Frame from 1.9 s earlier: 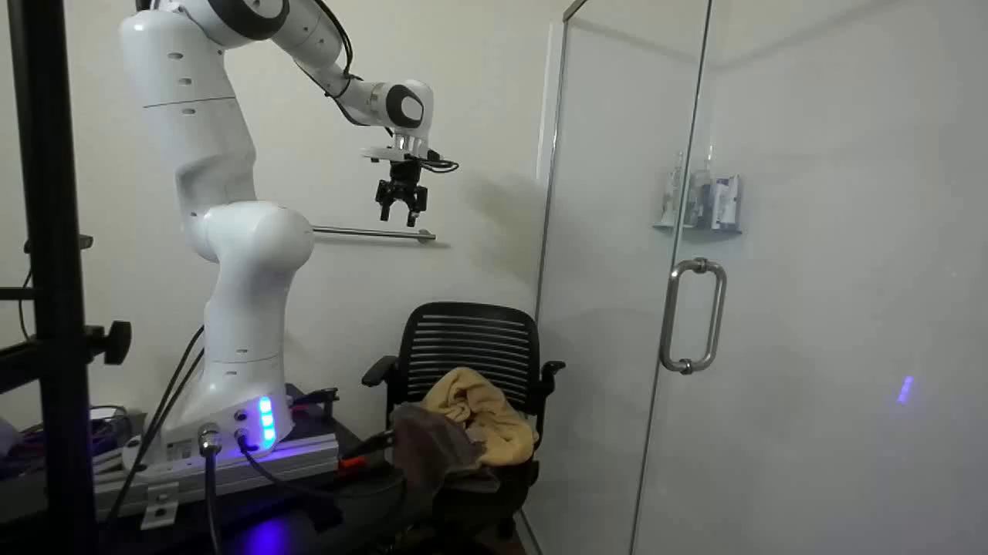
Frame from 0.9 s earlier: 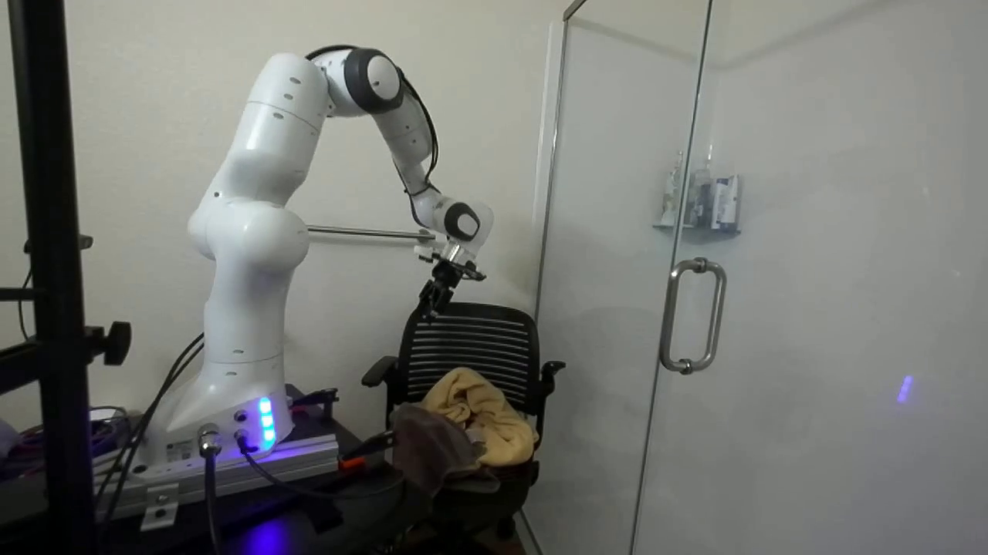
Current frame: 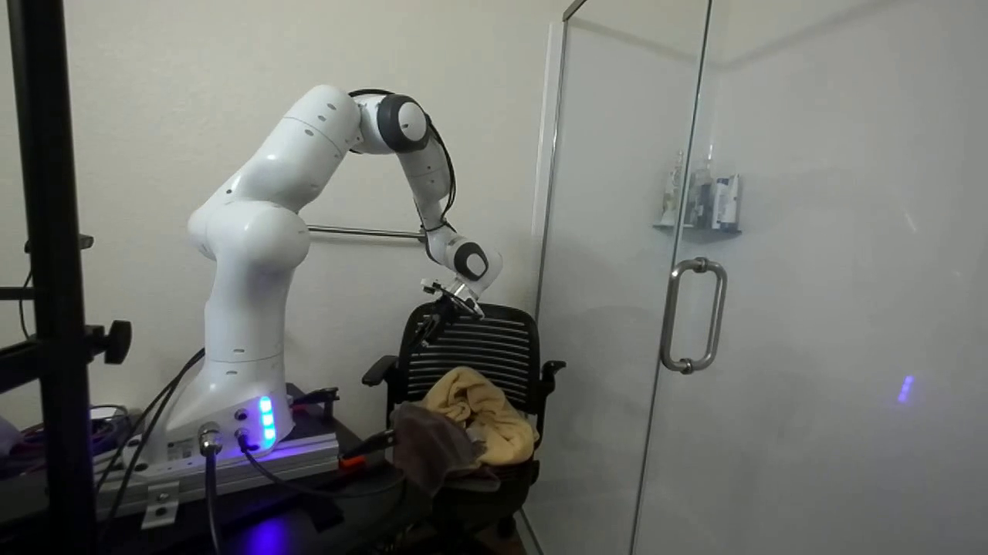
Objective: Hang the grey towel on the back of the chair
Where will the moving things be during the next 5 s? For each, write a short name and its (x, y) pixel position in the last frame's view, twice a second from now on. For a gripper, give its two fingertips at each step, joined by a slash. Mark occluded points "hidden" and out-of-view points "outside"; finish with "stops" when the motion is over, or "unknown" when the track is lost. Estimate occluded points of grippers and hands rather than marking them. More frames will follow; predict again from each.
gripper: (417, 354)/(411, 348) (415, 364)/(409, 358) (426, 413)/(424, 406) (433, 434)/(436, 422) (449, 443)/(453, 430) (458, 463)/(453, 446) (469, 463)/(464, 446) (410, 443)/(401, 429) (405, 435)/(397, 420) (406, 431)/(399, 415) (415, 435)/(413, 428)

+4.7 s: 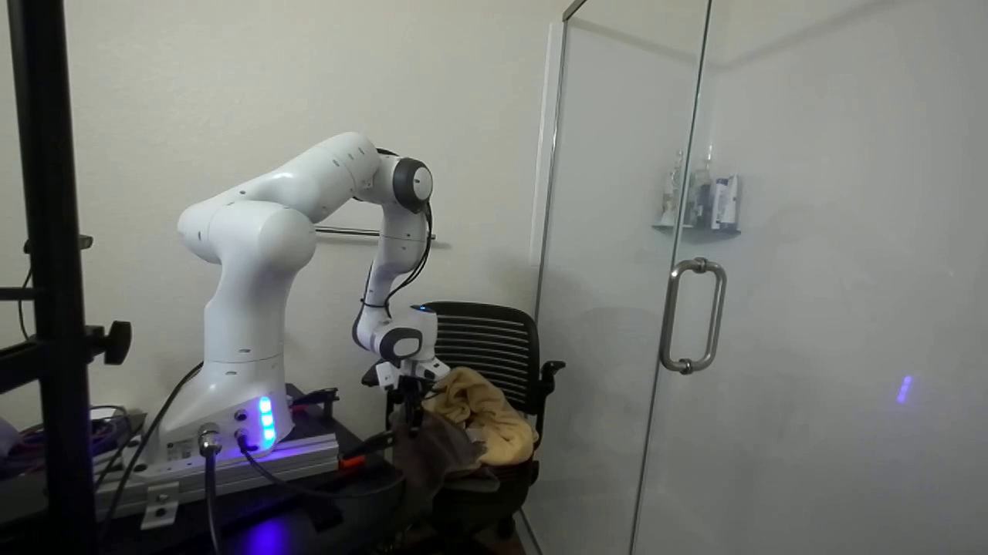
gripper: (413, 434)/(408, 422) (406, 437)/(406, 434) (385, 436)/(385, 436) (427, 395)/(427, 395) (423, 407)/(422, 400) (436, 437)/(434, 420) (422, 437)/(427, 420) (417, 427)/(424, 411) (432, 446)/(439, 431) (426, 458)/(434, 446) (427, 458)/(432, 452)

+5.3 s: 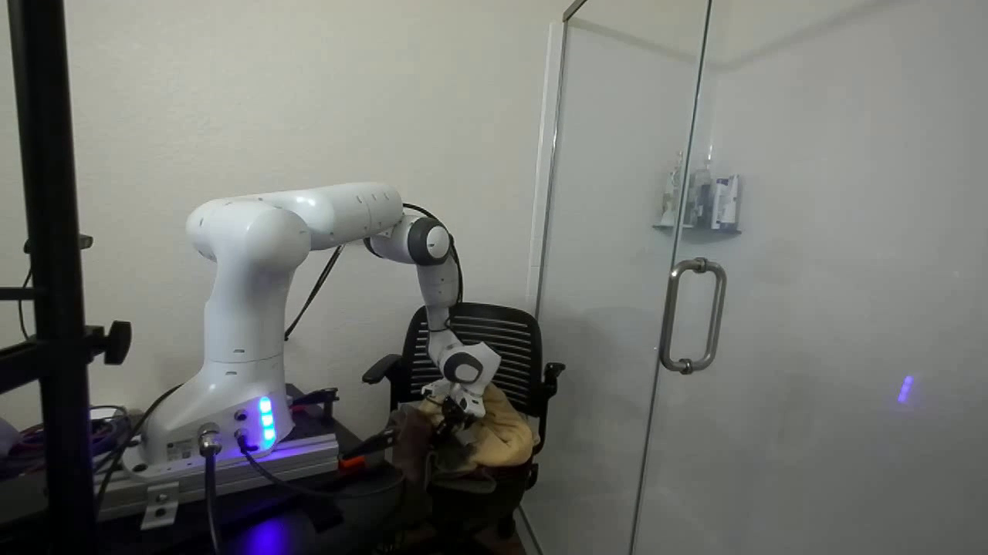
grey towel: (431, 452) (428, 443) (421, 425) (430, 387) (421, 365) (429, 346) (436, 292) (471, 270) (496, 281) (510, 298) (492, 316)
gripper: (429, 453)/(430, 452) (440, 430)/(441, 429) (440, 387)/(441, 386) (446, 329)/(448, 327) (436, 305)/(437, 303) (439, 298)/(441, 296) (444, 237)/(446, 235) (478, 213)/(480, 210) (527, 215)/(529, 213) (493, 242)/(495, 240) (472, 261)/(474, 259)

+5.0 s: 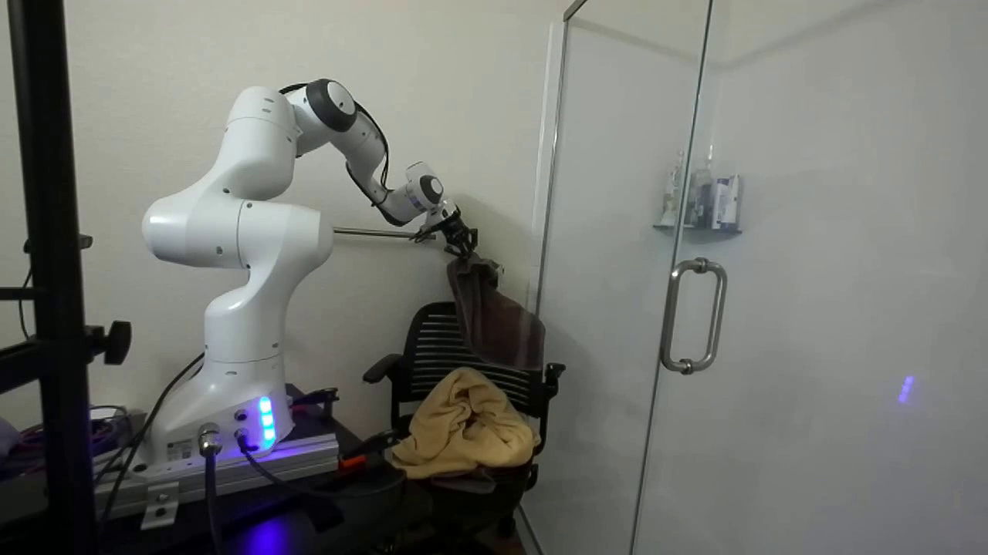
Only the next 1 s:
grey towel: (492, 316) (498, 331) (491, 341)

